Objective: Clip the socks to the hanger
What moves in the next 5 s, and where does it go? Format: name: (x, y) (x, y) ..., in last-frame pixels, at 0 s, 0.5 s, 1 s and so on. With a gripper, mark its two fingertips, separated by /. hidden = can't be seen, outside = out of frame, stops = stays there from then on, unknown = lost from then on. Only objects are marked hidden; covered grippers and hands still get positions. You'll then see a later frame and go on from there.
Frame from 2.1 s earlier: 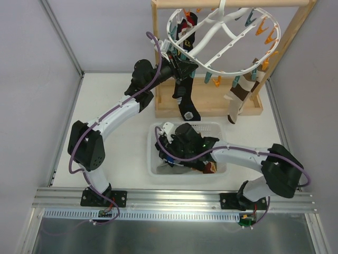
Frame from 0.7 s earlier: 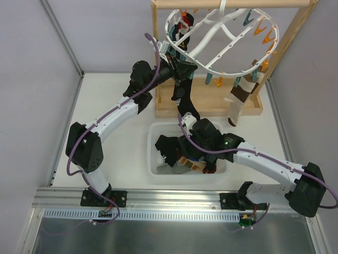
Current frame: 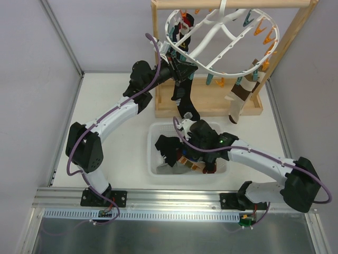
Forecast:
black sock with blue and white marks: (194, 151) (199, 139) (198, 128) (192, 120) (193, 116) (193, 113) (193, 110) (194, 109) (194, 109) (195, 108) (198, 111)
robot's left gripper: (195, 65)/(198, 67) (199, 66)/(201, 68) (202, 68)/(203, 70) (203, 68)/(203, 70) (202, 68)/(202, 70) (202, 68)/(202, 70) (202, 68)/(202, 70) (202, 69)/(202, 71) (201, 70)/(201, 72) (202, 73)/(201, 82) (192, 67)/(194, 77)
robot's right gripper: (187, 152)/(187, 152) (195, 127)/(195, 127) (197, 105)/(197, 105) (194, 94)/(195, 94) (196, 89)/(197, 88) (196, 87)/(196, 87) (196, 84)/(196, 84) (196, 83)/(196, 83) (196, 83)/(196, 83) (196, 82)/(196, 82) (194, 91)/(205, 82)

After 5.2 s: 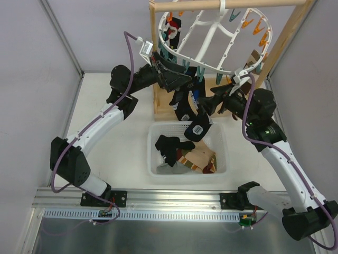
black sock with blue and white marks: (199, 113) (199, 114) (199, 114) (198, 113) (197, 112) (197, 109) (197, 105) (197, 102) stops
robot's left gripper: (185, 67)/(190, 76) (167, 94)/(178, 101) (161, 120)/(173, 124) (160, 120)/(172, 125) (160, 121)/(172, 126) (159, 122)/(171, 127) (156, 122)/(170, 127) (157, 111)/(171, 117) (171, 79)/(186, 88) (181, 62)/(200, 67) (180, 59)/(200, 65)
robot's right gripper: (198, 98)/(211, 89) (210, 120)/(225, 114) (208, 133)/(222, 131) (200, 128)/(211, 128) (203, 131)/(203, 131) (203, 114)/(203, 114) (196, 111)/(206, 110) (196, 120)/(210, 115) (226, 92)/(247, 87) (272, 53)/(300, 58) (271, 42)/(291, 48)

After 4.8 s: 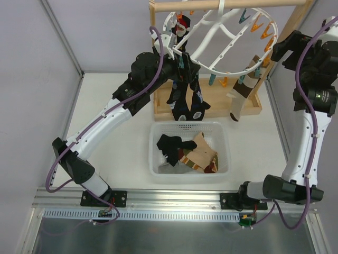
black sock with blue and white marks: (198, 101) (198, 101) (196, 102) (191, 101) (187, 98) (182, 87) (177, 76) (177, 74) (178, 69) (181, 61) (181, 56)
robot's left gripper: (180, 60)/(200, 66) (181, 58)/(201, 65) (186, 59)/(205, 66) (178, 66)/(198, 72) (171, 60)/(191, 65) (169, 59)/(190, 63) (167, 57)/(187, 60) (170, 59)/(186, 62) (165, 55)/(178, 56) (159, 48)/(171, 48) (158, 44)/(171, 44)
robot's right gripper: (276, 45)/(298, 52) (274, 39)/(286, 43) (266, 52)/(272, 54) (255, 62)/(259, 64) (236, 72)/(239, 72) (220, 75)/(222, 75) (199, 77)/(202, 77) (195, 73)/(202, 72) (236, 63)/(251, 63) (252, 50)/(268, 53) (254, 39)/(266, 41)

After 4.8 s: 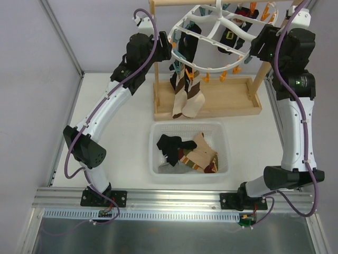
black sock with blue and white marks: (182, 58) (180, 54) (188, 46) (198, 43) (210, 46) (213, 42) (213, 44) (212, 45) stops
white round clip hanger: (223, 35) (215, 37) (214, 36) (217, 36) (223, 37) (219, 35) stops
robot's left gripper: (158, 45)/(170, 45) (156, 45)/(176, 47) (156, 44)/(178, 54) (187, 72)/(200, 89) (197, 79)/(209, 92) (186, 64)/(199, 71) (187, 63)/(197, 68) (189, 63)/(196, 66) (191, 63)/(195, 65) stops
robot's right gripper: (254, 41)/(270, 44) (249, 47)/(255, 48) (234, 59)/(241, 60) (222, 67)/(228, 67) (214, 76)/(225, 74) (210, 81)/(224, 74) (203, 78)/(218, 70) (205, 83)/(219, 75) (200, 80)/(214, 70) (200, 71)/(216, 63) (196, 69)/(212, 61)

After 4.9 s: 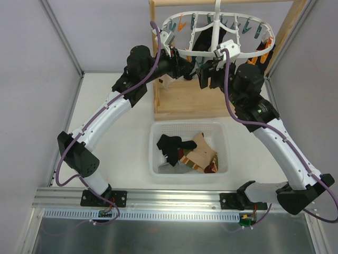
robot's left gripper: (191, 62)/(193, 63) (191, 61)/(193, 63) (190, 63)/(193, 64) (190, 63)/(192, 64) (187, 65)/(191, 68) (171, 79)/(182, 89) (169, 133)/(178, 139) (186, 143)/(196, 152) (203, 154)/(210, 164) (210, 160)/(213, 165) (207, 148)/(207, 148)
robot's right gripper: (197, 69)/(214, 61) (195, 65)/(211, 58) (192, 64)/(206, 58) (193, 59)/(204, 55) (199, 56)/(202, 55) (199, 61)/(202, 60) (199, 63)/(202, 62) (200, 65)/(204, 64) (205, 66)/(208, 65) (207, 68)/(210, 67) (208, 68)/(212, 67)

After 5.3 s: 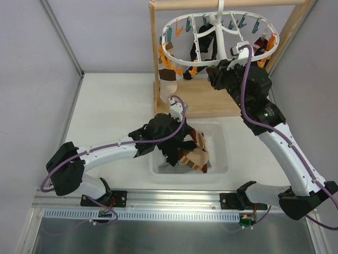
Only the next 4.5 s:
tan striped sock with red toe: (199, 141) (188, 141) (187, 142) (187, 143) (187, 143) (187, 143) (187, 143) (187, 143) (187, 139) (188, 131)
robot's left gripper: (192, 127)/(192, 128) (174, 132)/(174, 132) (158, 137)/(171, 139) (166, 148)/(176, 143) (170, 143)/(178, 137) (169, 143)/(177, 136) (170, 146)/(179, 137) (170, 138)/(171, 138) (173, 128)/(173, 128) (182, 119)/(182, 120)

